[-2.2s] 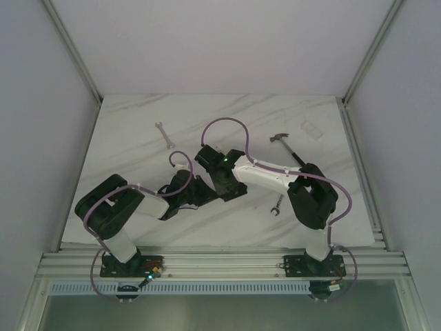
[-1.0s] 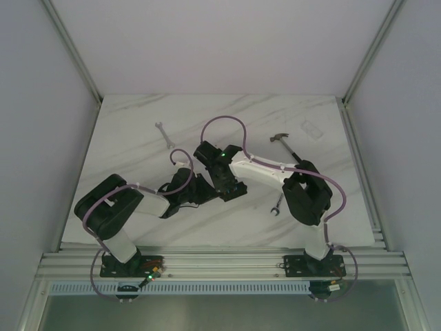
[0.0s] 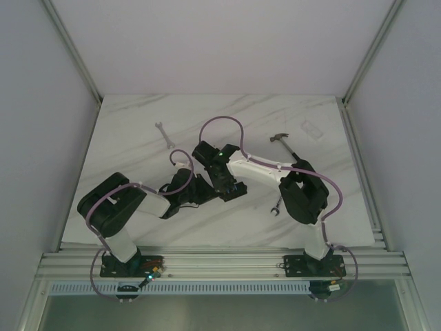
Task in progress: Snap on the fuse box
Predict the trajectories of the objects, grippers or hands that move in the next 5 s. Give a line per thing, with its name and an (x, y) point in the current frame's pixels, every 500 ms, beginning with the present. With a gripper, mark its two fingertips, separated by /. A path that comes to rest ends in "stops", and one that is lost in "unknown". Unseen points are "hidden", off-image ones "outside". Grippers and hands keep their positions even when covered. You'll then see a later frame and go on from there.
black fuse box: (233, 192) (233, 193) (234, 194) (234, 194) (234, 194) (234, 195) (233, 195) (233, 196) (232, 196) (225, 200) (220, 203)
robot's left gripper: (219, 194)/(220, 194) (219, 194)/(220, 194) (219, 194)/(220, 194) (219, 194)/(220, 194) (219, 195)/(220, 194) (219, 195)/(220, 195) (208, 197)/(214, 194) (220, 182)/(237, 185) (228, 188)/(242, 197) (218, 194)/(227, 202) (206, 198)/(218, 210)
robot's right gripper: (225, 193)/(225, 193) (224, 191)/(224, 191) (225, 193)/(225, 193) (223, 193)/(225, 192) (226, 197)/(226, 196) (226, 198)/(226, 198) (225, 190)/(234, 187) (254, 185)/(276, 185) (262, 184)/(285, 188) (257, 184)/(280, 187) (240, 167)/(262, 167)

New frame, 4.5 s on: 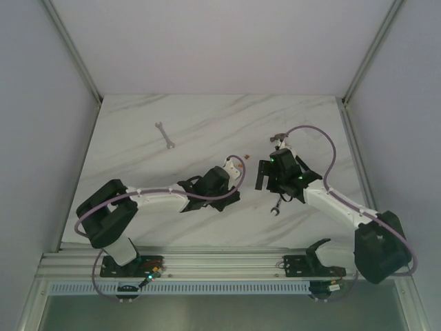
black fuse box: (226, 200) (220, 203) (217, 204) stops
robot's left gripper: (218, 194)/(227, 202) (206, 198)/(218, 210) (200, 191)/(218, 204) (191, 186)/(211, 192) (187, 185)/(208, 190) (186, 186)/(207, 190) (187, 186)/(207, 190) (187, 186)/(207, 190) (185, 186)/(205, 189) (190, 186)/(209, 185) (205, 180)/(219, 177)
robot's right gripper: (257, 184)/(280, 187) (239, 167)/(261, 167) (237, 165)/(257, 164) (239, 166)/(257, 165) (234, 164)/(252, 163) (240, 165)/(254, 164) (240, 165)/(250, 164) (240, 166)/(246, 165) (241, 165)/(246, 164) (243, 170)/(247, 170) (240, 175)/(245, 173)

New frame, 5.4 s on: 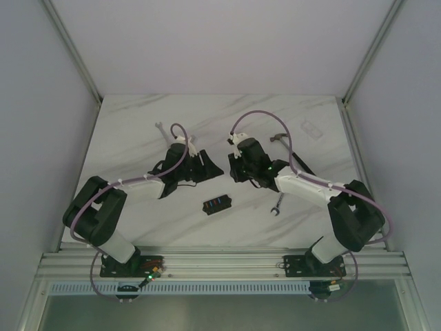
small orange fuse: hidden hidden hidden hidden hidden hidden (217, 175) (213, 168) (212, 164) stops
robot's left gripper: (215, 175)/(223, 172) (218, 171)/(222, 168) (220, 172)/(223, 170) (221, 172)/(223, 170) (221, 172)/(222, 171) (221, 174)/(221, 174) (217, 172)/(217, 172) (213, 160)/(213, 160) (210, 157)/(210, 157) stops
robot's right gripper: (231, 174)/(236, 172) (224, 175)/(228, 173) (222, 175)/(226, 172) (221, 174)/(225, 171) (220, 174)/(224, 172) (218, 171)/(220, 170) (220, 168)/(223, 167) (219, 163)/(223, 163) (215, 160)/(218, 160) stops

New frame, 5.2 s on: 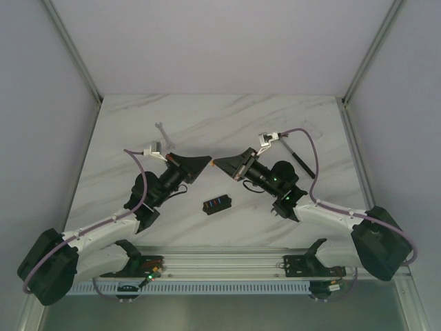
small orange fuse: (212, 163) (213, 166) (223, 177) (228, 188) (225, 197) stops
robot's left gripper: (210, 156)/(210, 156) (209, 160)/(210, 159) (198, 181)/(204, 177) (194, 200)/(208, 196) (197, 207)/(209, 203) stops
robot's right gripper: (214, 160)/(215, 160) (215, 164)/(215, 164) (223, 170)/(224, 169) (227, 185)/(228, 185) (224, 195)/(225, 194) stops

